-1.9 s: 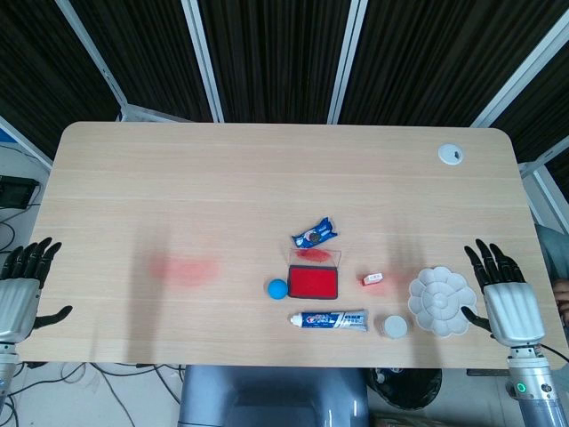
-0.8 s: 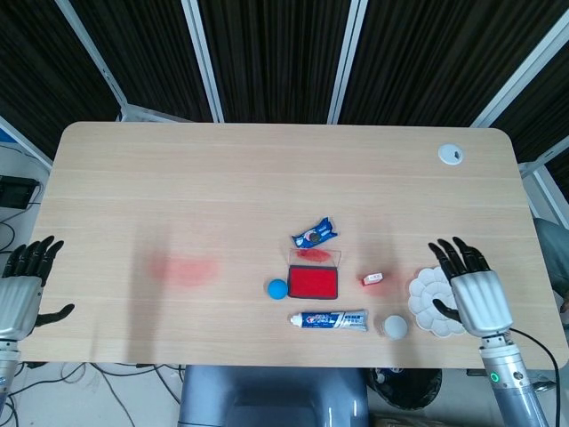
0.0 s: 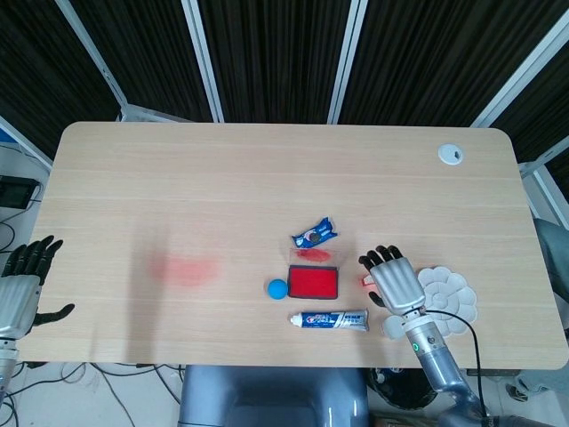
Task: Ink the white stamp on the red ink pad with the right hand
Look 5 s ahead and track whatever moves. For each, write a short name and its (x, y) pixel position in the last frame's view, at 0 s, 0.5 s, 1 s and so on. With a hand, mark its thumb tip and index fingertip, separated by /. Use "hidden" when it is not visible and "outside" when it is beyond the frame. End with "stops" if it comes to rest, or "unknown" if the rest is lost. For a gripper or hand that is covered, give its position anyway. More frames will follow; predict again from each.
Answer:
white stamp with red base: (373, 279) (373, 279) (373, 279) (373, 279) (373, 279) (372, 280) (369, 279) (365, 280) (352, 281) (333, 281) (320, 278)
right robot hand: (370, 294)/(360, 261) (370, 292)/(363, 264) (371, 290)/(365, 268) (372, 288)/(367, 271) (372, 286)/(368, 273) (371, 286)/(367, 274) (369, 284)/(365, 273) (363, 285)/(360, 274) (351, 287)/(347, 275) (333, 287)/(328, 275) (319, 285)/(316, 272)

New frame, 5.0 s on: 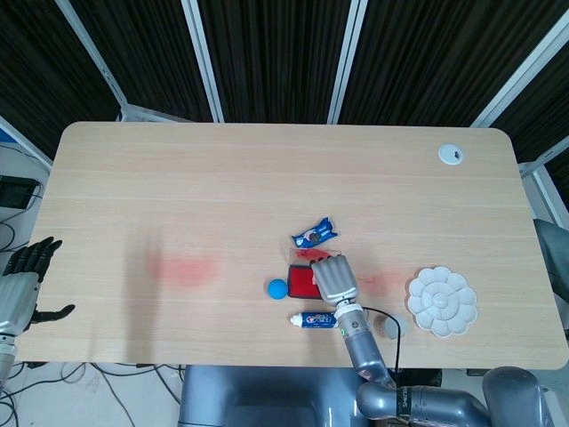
white stamp with red base: (320, 278) (316, 275) (314, 276) (312, 277) (311, 277) (310, 275) (311, 277) (311, 278) (313, 274) (333, 272) (356, 271)
right robot hand: (319, 285)/(316, 272) (315, 281)/(312, 269) (313, 282)/(310, 270) (311, 283)/(309, 270) (311, 284)/(309, 271) (310, 282)/(308, 269) (310, 283)/(308, 270) (310, 284)/(308, 272) (312, 280)/(310, 267) (333, 278)/(331, 266) (356, 277)/(355, 265)

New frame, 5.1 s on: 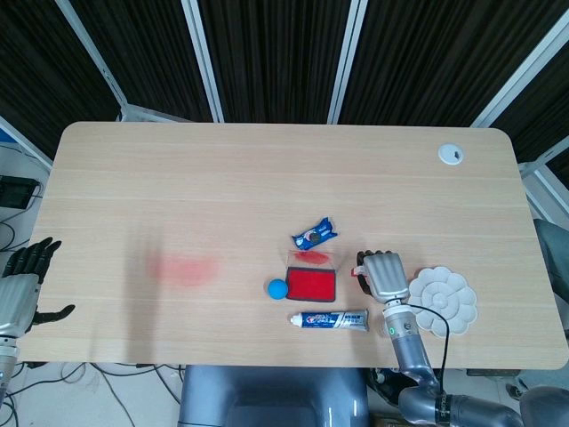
right robot hand: (360, 277)/(360, 264) (361, 277)/(360, 266) (362, 278)/(361, 267) (362, 279)/(362, 267) (363, 279)/(362, 268) (363, 280)/(362, 268) (363, 281)/(362, 269) (363, 281)/(362, 270) (363, 283)/(360, 270) (362, 288)/(355, 248) (369, 288)/(361, 234)

